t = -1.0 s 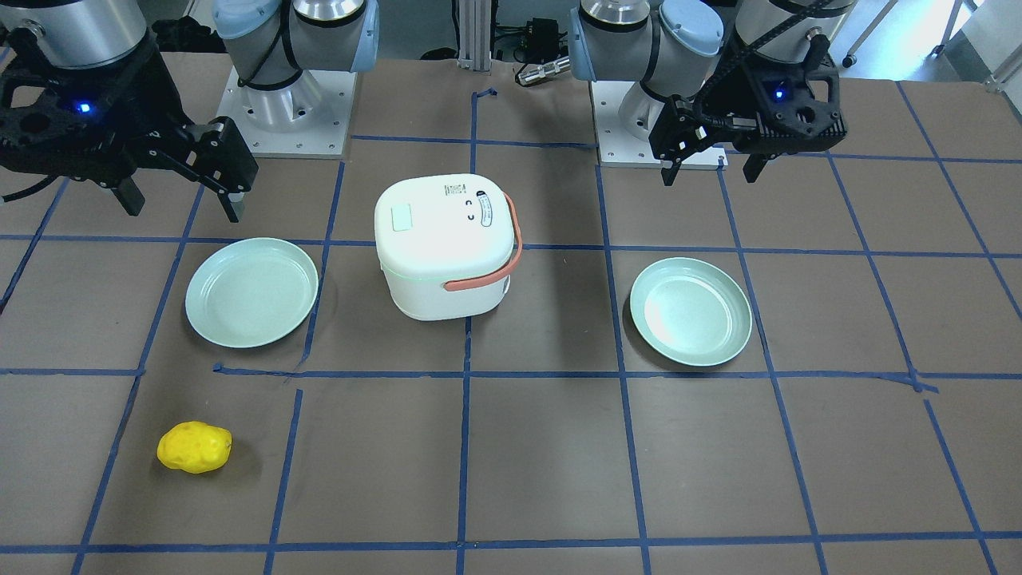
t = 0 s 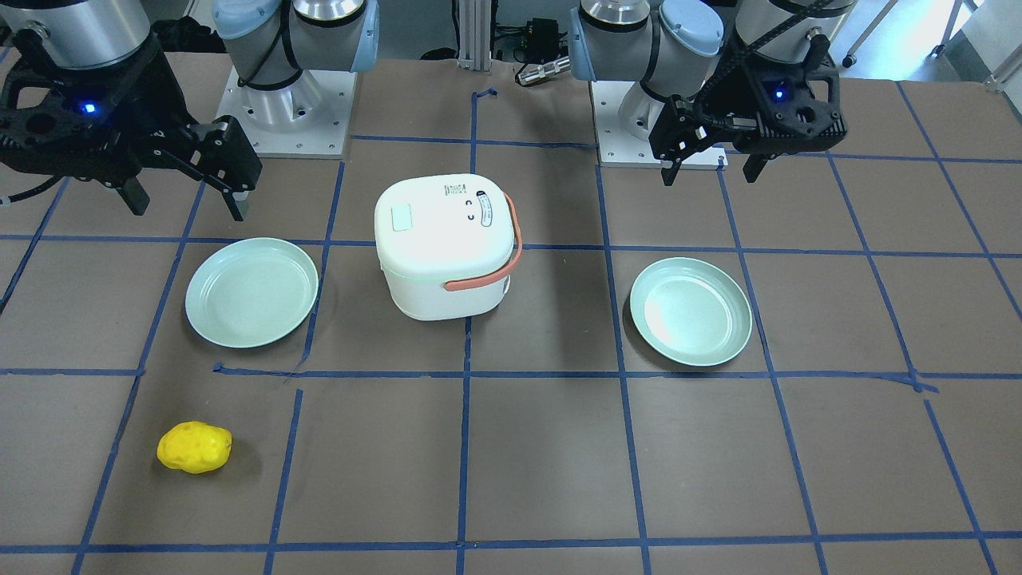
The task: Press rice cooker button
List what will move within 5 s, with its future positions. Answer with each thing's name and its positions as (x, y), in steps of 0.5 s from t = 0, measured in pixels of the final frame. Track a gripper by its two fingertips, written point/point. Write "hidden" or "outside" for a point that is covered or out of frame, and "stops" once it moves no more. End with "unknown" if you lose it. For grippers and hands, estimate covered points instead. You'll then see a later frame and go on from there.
robot's right gripper: (238, 215)/(146, 208) (242, 213)/(150, 207) (257, 206)/(188, 202) (324, 202)/(319, 201) (381, 214)/(381, 214) (396, 215)/(396, 215) (399, 216)/(399, 216) (406, 217)/(378, 218) (338, 208)/(258, 202) (275, 206)/(184, 200) (271, 208)/(179, 201)

